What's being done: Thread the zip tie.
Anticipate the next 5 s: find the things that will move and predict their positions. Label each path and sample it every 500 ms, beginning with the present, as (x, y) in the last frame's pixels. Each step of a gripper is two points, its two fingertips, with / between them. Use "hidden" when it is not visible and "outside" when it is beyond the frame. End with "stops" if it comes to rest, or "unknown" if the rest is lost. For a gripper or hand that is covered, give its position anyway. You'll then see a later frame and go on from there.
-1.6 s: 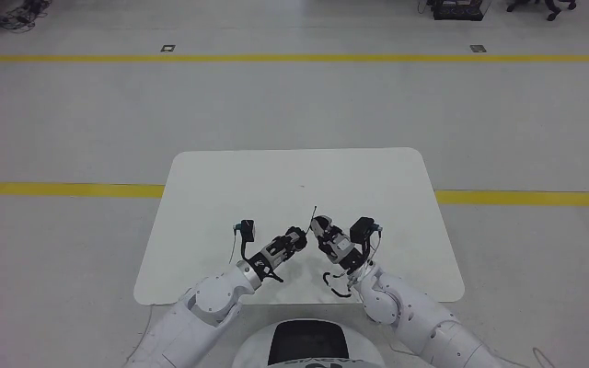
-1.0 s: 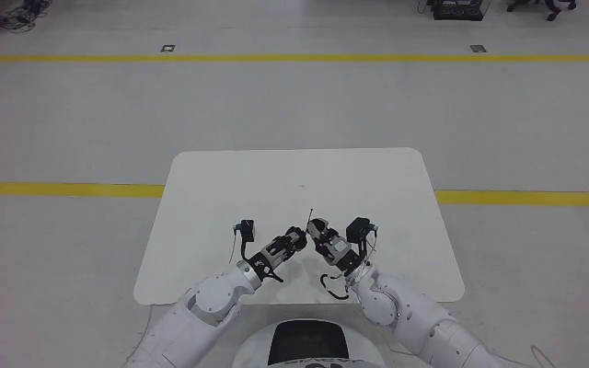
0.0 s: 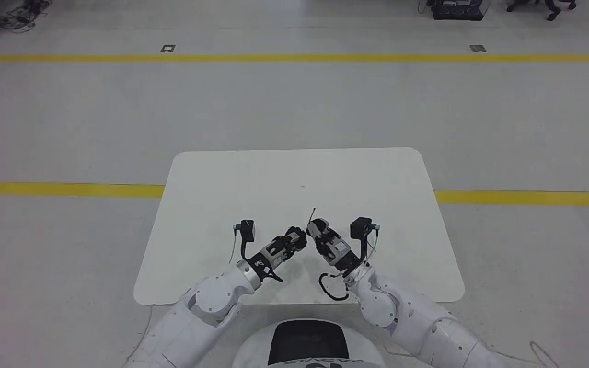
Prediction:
robot's right gripper: (309, 222)/(309, 222) (308, 219)/(309, 219) (310, 221)/(310, 221) (308, 223)/(309, 223) (310, 221)/(310, 221) (310, 223)/(310, 223) (306, 225)/(306, 225) (309, 222)/(310, 222) (311, 222)/(311, 222) (311, 223)/(314, 222) (318, 234)/(340, 219)

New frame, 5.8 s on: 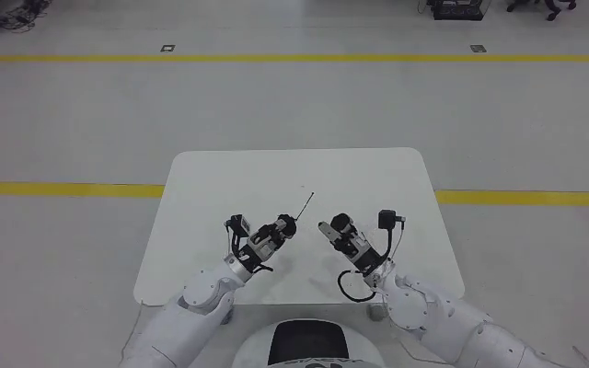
black zip tie: (301, 213) (304, 215) (307, 217) (311, 218) (315, 217) (311, 213) (309, 211) (310, 212) (313, 214) stops
robot's left gripper: (292, 219)/(292, 218) (287, 217)/(287, 217) (294, 222)/(294, 222) (300, 223)/(300, 223) (310, 225)/(309, 225) (310, 221)/(310, 221) (307, 220)/(307, 219) (309, 220)/(309, 220) (311, 222)/(311, 222) stops
robot's right gripper: (320, 226)/(336, 219) (350, 200)/(342, 219) (375, 216)/(345, 238) (368, 219)/(337, 243) (371, 211)/(326, 246) (370, 209)/(323, 245) (363, 210)/(316, 247) (354, 212)/(315, 241) (330, 221)/(317, 232) (322, 224)/(313, 231) (320, 226)/(318, 228)

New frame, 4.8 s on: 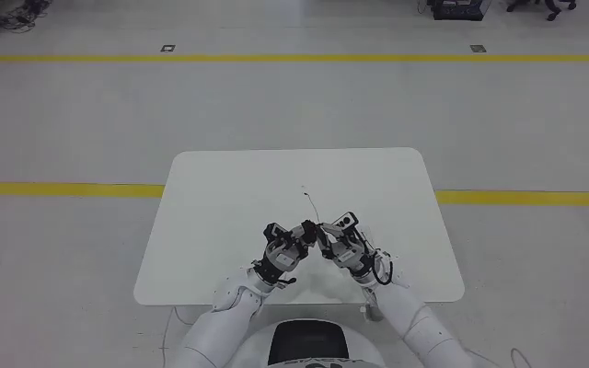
black zip tie: (315, 216) (316, 216) (317, 216) (319, 216) (321, 219) (322, 223) (322, 224) stops

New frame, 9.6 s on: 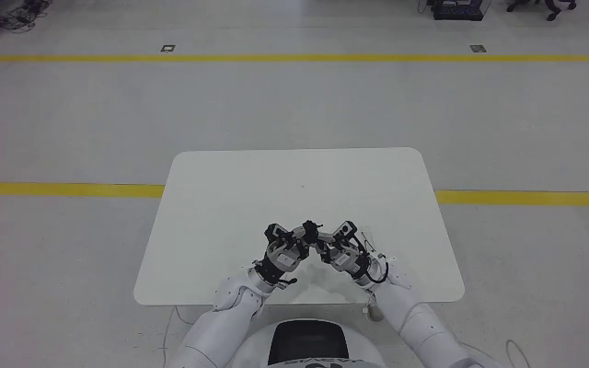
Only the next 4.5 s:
robot's right gripper: (312, 234)/(312, 235) (312, 235)/(311, 235) (311, 235)/(311, 235) (310, 236)/(309, 236) (309, 237)/(308, 237) (325, 224)/(317, 233) (348, 212)/(316, 242) (384, 208)/(343, 230) stops

